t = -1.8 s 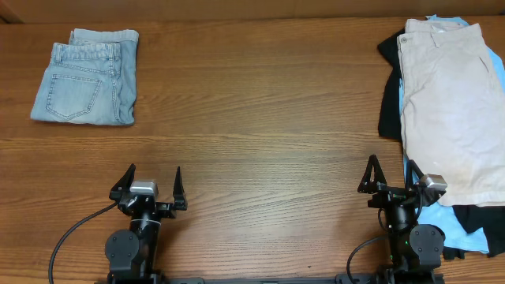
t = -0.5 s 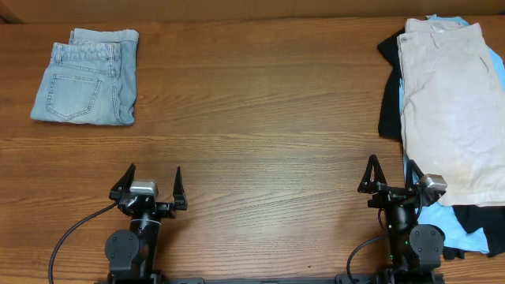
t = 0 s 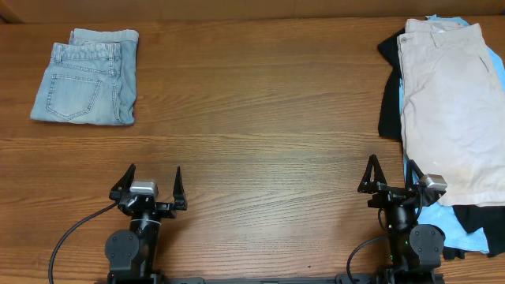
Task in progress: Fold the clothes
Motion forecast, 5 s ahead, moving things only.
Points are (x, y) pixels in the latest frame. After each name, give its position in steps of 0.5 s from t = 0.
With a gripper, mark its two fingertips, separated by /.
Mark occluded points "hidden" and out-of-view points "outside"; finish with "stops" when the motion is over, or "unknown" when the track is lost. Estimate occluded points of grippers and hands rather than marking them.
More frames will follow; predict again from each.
beige shorts: (454, 113) (454, 113) (454, 113) (454, 113) (454, 113) (454, 113) (454, 113) (454, 113) (454, 113) (455, 113) (409, 119)
robot's left gripper: (135, 166)/(178, 168) (135, 166)/(178, 168) (132, 167)/(175, 168) (129, 168)/(172, 167) (135, 161)/(179, 165) (125, 125)/(173, 131) (139, 84)/(182, 90) (161, 77)/(198, 84) stops
robot's right gripper: (368, 158)/(405, 162) (368, 158)/(405, 163) (368, 158)/(405, 162) (368, 158)/(405, 163) (359, 160)/(396, 159) (367, 129)/(410, 131) (358, 79)/(401, 81) (435, 94)/(470, 113) (398, 122)/(423, 131) (417, 131)/(417, 131) (338, 102)/(340, 102)

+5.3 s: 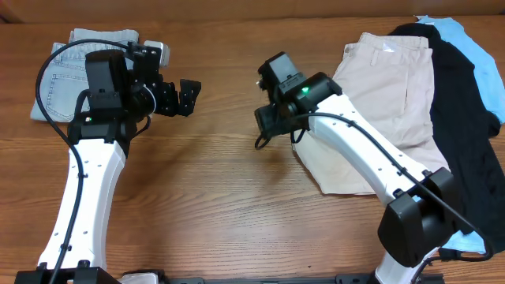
beige shorts: (374, 124) (374, 124) (374, 124) (374, 124) (368, 117) (311, 129) (264, 151) (264, 151) (264, 151) (259, 146) (251, 136)
robot's left gripper: (162, 78)/(198, 85) (160, 79)/(197, 85) (163, 84)/(199, 89) (164, 83)/(199, 88) (153, 67)/(190, 72) (114, 67)/(154, 66) (114, 65)/(155, 70) (181, 56)/(216, 74) (200, 55)/(226, 76) (210, 78)/(232, 99) (191, 79)/(221, 90)
robot's right gripper: (264, 130)/(288, 122) (364, 87)/(395, 95) (400, 84)/(424, 94) (415, 86)/(415, 87) (360, 75)/(360, 75) (179, 135)/(188, 129) (224, 110)/(259, 100) (319, 99)/(353, 105) (323, 112)/(356, 119) (323, 110)/(356, 117) (323, 107)/(356, 114)

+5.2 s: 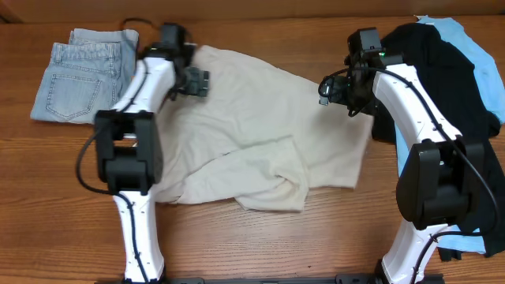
beige shorts: (248, 133) (227, 131) (223, 132) (223, 133) (223, 133) (223, 133) (223, 133) (224, 132) (227, 132) (232, 141) (234, 144)
robot's left gripper: (168, 88)/(200, 91) (136, 107)/(169, 102) (119, 77)/(156, 71) (117, 64)/(156, 58) stops
robot's right gripper: (323, 101)/(357, 108) (326, 85)/(360, 87) (284, 113)/(313, 111) (255, 133)/(282, 127) (255, 133)/(279, 131) (241, 133)/(273, 146) (245, 137)/(265, 146) (255, 141)/(255, 141) (303, 169)/(303, 169) (261, 249)/(273, 246) (263, 157)/(296, 159)

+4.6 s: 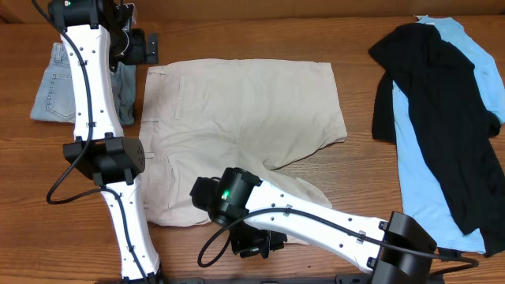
beige shorts: (234, 144) (234, 144) (234, 144) (233, 143) (231, 141) (231, 141) (231, 141) (231, 141) (230, 138) (229, 122) (228, 114)
robot's left gripper: (119, 64)/(157, 60) (119, 62)/(157, 59) (151, 54)/(185, 62) (172, 92)/(195, 96) (175, 81)/(186, 82) (168, 62)/(192, 65) (158, 63)/(188, 65) (166, 86)/(190, 87) (168, 86)/(193, 86) (172, 57)/(199, 59) (175, 54)/(206, 56)
robot's right gripper: (258, 253)/(273, 249) (283, 124)/(315, 129) (317, 119)/(345, 122) (320, 112)/(340, 112) (328, 100)/(348, 97) (328, 103)/(353, 100) (320, 102)/(344, 101) (302, 113)/(320, 112) (297, 105)/(315, 103) (299, 73)/(315, 72) (290, 74)/(322, 71)

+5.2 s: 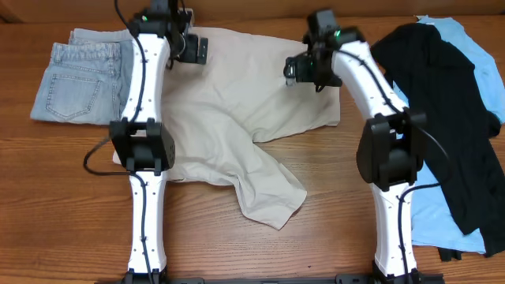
beige shorts: (228, 114) (228, 114) (228, 114) (228, 114) (229, 115) (236, 110) stops
robot's left gripper: (172, 51)/(205, 53) (156, 39)/(196, 42) (169, 121)/(204, 123) (171, 125)/(206, 127) (171, 117)/(208, 119) (171, 117)/(208, 117) (166, 116)/(203, 117) (138, 106)/(179, 104) (117, 128)/(152, 115) (128, 158)/(142, 143) (139, 177)/(150, 163)
robot's right gripper: (290, 82)/(323, 83) (263, 108)/(301, 106) (261, 155)/(300, 153) (276, 187)/(309, 189) (278, 204)/(283, 203) (313, 166)/(320, 167) (305, 163)/(327, 168) (312, 150)/(336, 157) (311, 167)/(339, 179) (307, 179)/(334, 191) (304, 178)/(330, 190)

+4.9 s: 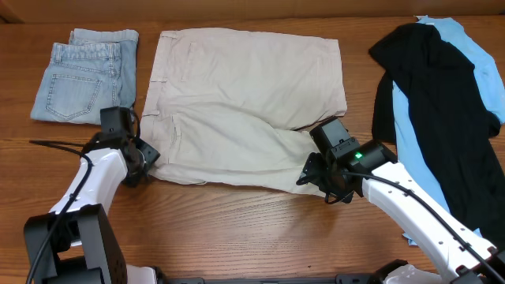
robot's left gripper: (137, 174)/(149, 159) (146, 169)/(146, 169) (146, 169)/(147, 168) (137, 141)/(137, 140) (113, 104)/(114, 104) (118, 119)/(119, 119) (133, 110)/(133, 109) (111, 94)/(135, 80) (111, 101)/(144, 82) (122, 110)/(154, 93) (125, 112)/(157, 94)
robot's right gripper: (305, 178)/(331, 190) (306, 189)/(329, 199) (315, 195)/(321, 197) (338, 163)/(339, 163) (360, 138)/(361, 138) (357, 122)/(358, 123) (331, 81)/(332, 82) (316, 70)/(334, 73) (326, 92)/(358, 99) (324, 115)/(331, 116) (348, 127)/(348, 127)

